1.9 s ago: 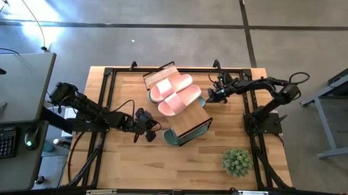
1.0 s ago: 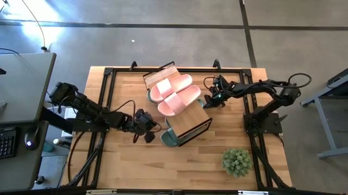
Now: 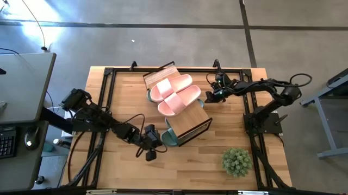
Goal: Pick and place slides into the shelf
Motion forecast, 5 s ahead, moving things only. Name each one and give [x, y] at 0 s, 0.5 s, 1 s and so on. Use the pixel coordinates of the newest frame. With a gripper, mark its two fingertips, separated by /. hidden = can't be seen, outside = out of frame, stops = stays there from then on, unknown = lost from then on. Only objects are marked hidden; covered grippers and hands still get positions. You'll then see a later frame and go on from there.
teal slide sandal: [183, 134] [184, 134] [184, 134] [186, 133] [186, 133] [186, 133] [187, 132] [190, 131] stops
robot's left gripper: [162, 146]/[162, 146] [164, 142]/[164, 142] [165, 141]/[165, 141] [170, 141]/[170, 141] [170, 141]/[170, 141] [164, 145]/[164, 145] [168, 141]/[168, 141] [171, 140]/[171, 140] [173, 140]/[173, 140] [174, 138]/[174, 138] [166, 136]/[166, 136]

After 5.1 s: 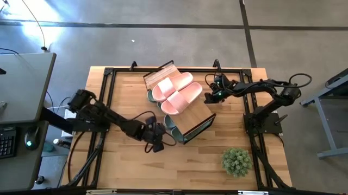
robot's left gripper: [164, 134]/[164, 134] [151, 124]/[151, 124] [152, 111]/[152, 111] [150, 104]/[150, 104] [147, 101]/[147, 101] [147, 101]/[147, 101] [148, 101]/[148, 101] [147, 101]/[147, 101] [147, 101]/[147, 101] [148, 100]/[148, 100] [153, 113]/[153, 113]
robot's right gripper: [203, 103]/[203, 103] [205, 95]/[205, 95] [201, 86]/[201, 86] [200, 82]/[200, 82] [199, 86]/[199, 86] [198, 86]/[198, 86] [195, 86]/[195, 86] [194, 87]/[194, 87] stops

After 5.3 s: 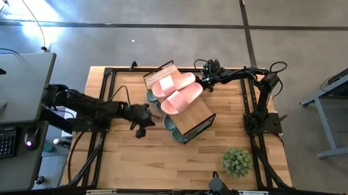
robot's left gripper: [154, 125]/[154, 125] [160, 128]/[160, 128] [165, 129]/[165, 129] [167, 126]/[167, 126] [167, 123]/[167, 123] [169, 122]/[169, 122] [163, 137]/[163, 137] [164, 143]/[164, 143] [163, 144]/[163, 144] [162, 146]/[162, 146] [168, 140]/[168, 140]
robot's right gripper: [192, 89]/[192, 89] [192, 89]/[192, 89] [192, 89]/[192, 89] [192, 89]/[192, 89] [192, 90]/[192, 90] [192, 90]/[192, 90] [192, 90]/[192, 90] [193, 87]/[193, 87] [202, 88]/[202, 88] [220, 91]/[220, 91] [225, 110]/[225, 110]

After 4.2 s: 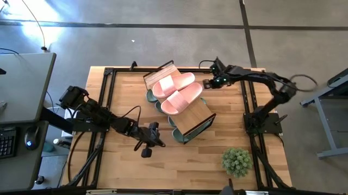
robot's left gripper: [163, 145]/[163, 145] [164, 144]/[164, 144] [173, 143]/[173, 143] [176, 141]/[176, 141] [177, 141]/[177, 141] [177, 140]/[177, 140] [177, 139]/[177, 139] [179, 140]/[179, 140] [175, 140]/[175, 140] [151, 121]/[151, 121] [147, 111]/[147, 111]
robot's right gripper: [209, 87]/[209, 87] [226, 100]/[226, 100] [224, 113]/[224, 113] [221, 114]/[221, 114] [217, 119]/[217, 119] [214, 121]/[214, 121] [213, 120]/[213, 120] [213, 120]/[213, 120] [214, 109]/[214, 109] [214, 103]/[214, 103] [212, 99]/[212, 99]

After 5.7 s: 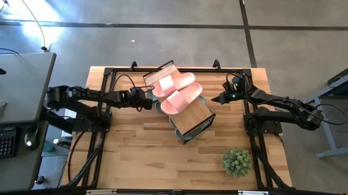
robot's left gripper: [145, 101]/[145, 101] [150, 102]/[150, 102] [150, 102]/[150, 102] [151, 108]/[151, 108] [152, 111]/[152, 111] [152, 110]/[152, 110] [152, 111]/[152, 111] [150, 101]/[150, 101] [150, 94]/[150, 94] stops
robot's right gripper: [212, 99]/[212, 99] [211, 99]/[211, 99] [212, 100]/[212, 100] [210, 97]/[210, 97] [206, 101]/[206, 101] [203, 104]/[203, 104] [206, 98]/[206, 98] [209, 82]/[209, 82] [204, 68]/[204, 68] [194, 72]/[194, 72] [193, 74]/[193, 74]

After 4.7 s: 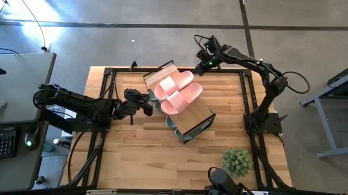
robot's left gripper: [151, 95]/[151, 95] [150, 95]/[150, 95] [150, 95]/[150, 95] [151, 94]/[151, 94] [151, 84]/[151, 84] [153, 89]/[153, 89] [133, 83]/[133, 83] [119, 74]/[119, 74] [117, 74]/[117, 74] [103, 80]/[103, 80] [117, 83]/[117, 83]
robot's right gripper: [192, 73]/[192, 73] [192, 74]/[192, 74] [192, 75]/[192, 75] [201, 57]/[201, 57] [219, 64]/[219, 64] [227, 90]/[227, 90] [239, 78]/[239, 78] [249, 70]/[249, 70] [260, 75]/[260, 75] [269, 75]/[269, 75] [247, 85]/[247, 85]

